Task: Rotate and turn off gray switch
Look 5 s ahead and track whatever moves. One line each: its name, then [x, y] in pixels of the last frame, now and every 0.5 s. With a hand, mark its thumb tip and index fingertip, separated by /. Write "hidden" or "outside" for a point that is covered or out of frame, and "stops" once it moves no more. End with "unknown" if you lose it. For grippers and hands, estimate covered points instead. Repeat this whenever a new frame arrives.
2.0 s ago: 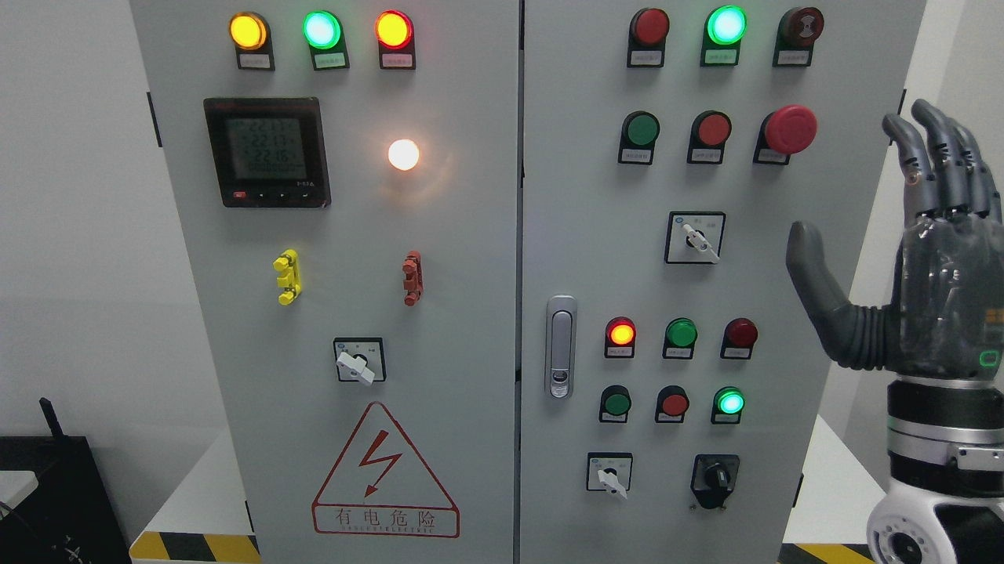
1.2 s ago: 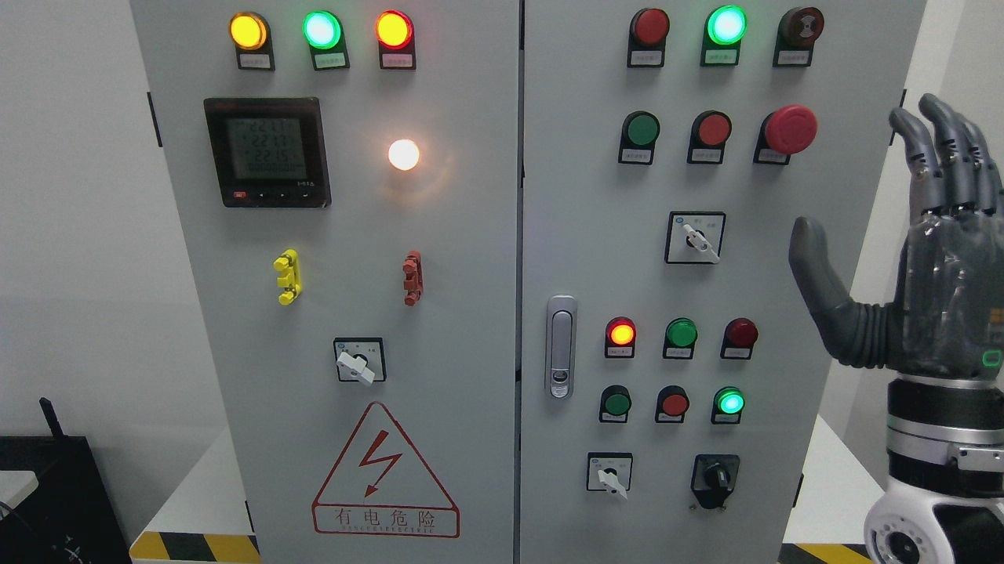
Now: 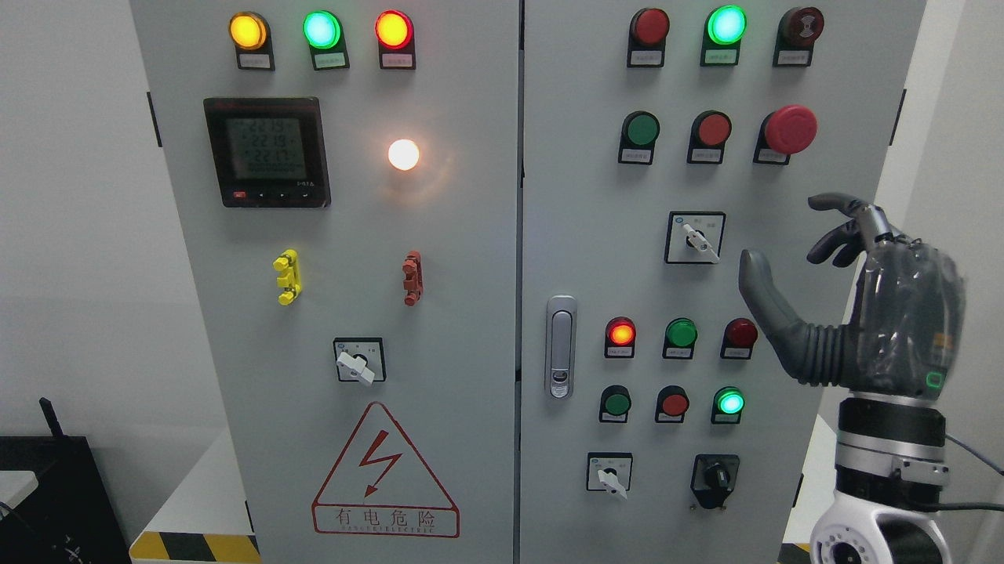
five-fingered robot hand: [750, 255]/[814, 201] [715, 269]/[772, 237] [696, 277]/[748, 255] [694, 269]/[746, 254] [688, 266]/[741, 253] [683, 261]/[734, 253] [679, 256]/[730, 250] [677, 252]/[728, 247] [678, 248]/[728, 246] stops

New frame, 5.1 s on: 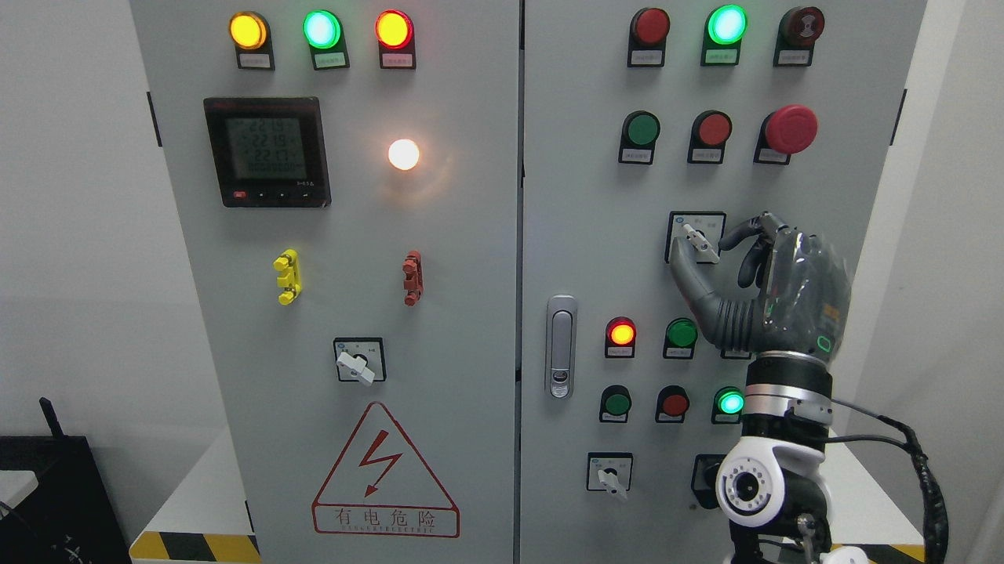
five-fingered robot hand: [678, 241]/[723, 246] [678, 240]/[722, 246] [680, 240]/[722, 248] [681, 240]/[722, 249] [681, 240]/[721, 250] [676, 239]/[715, 249] [671, 238]/[710, 248] stops

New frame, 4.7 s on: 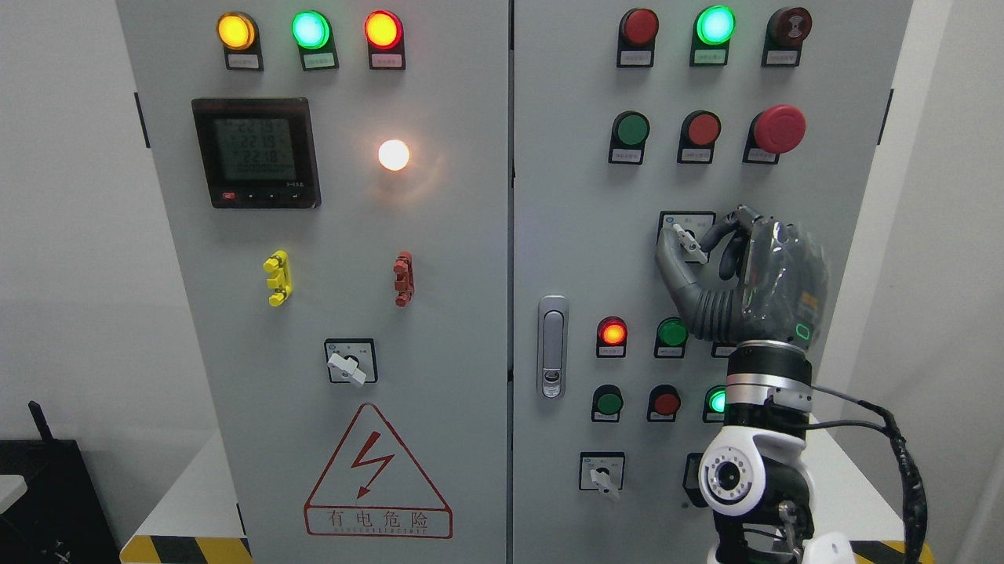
five-fingered robot hand: [667, 233]/[703, 246] [669, 230]/[703, 246] [671, 228]/[703, 247] [674, 227]/[704, 251] [677, 227]/[705, 254] [677, 226]/[706, 254] [678, 226]/[707, 253] [679, 227]/[709, 253] [681, 227]/[712, 252] [686, 225]/[715, 252] [691, 227]/[719, 257]

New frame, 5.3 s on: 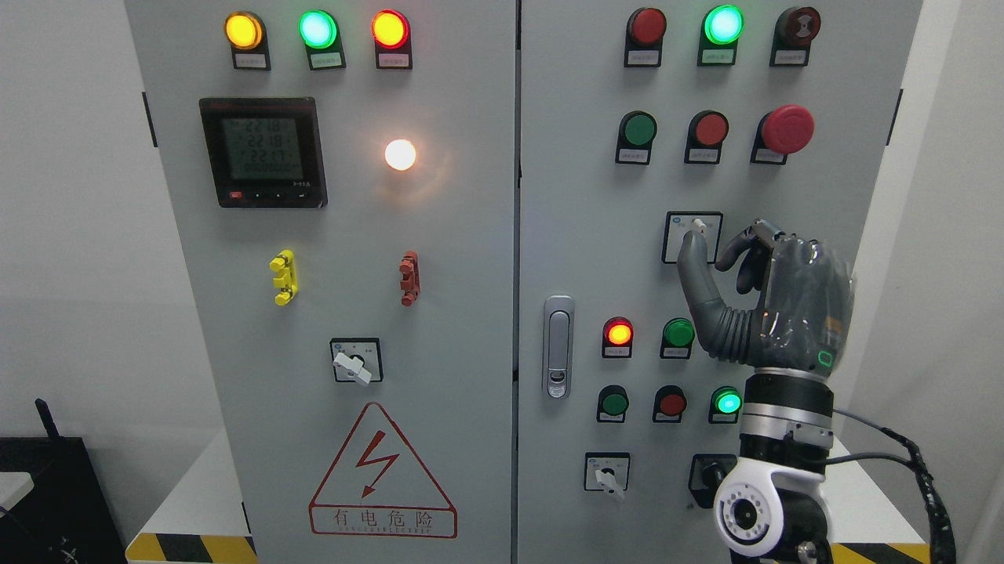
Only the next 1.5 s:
five-fingered robot hand: [693, 233]/[722, 265] [708, 272]/[746, 264] [723, 310]/[771, 263] [737, 348]/[795, 262]

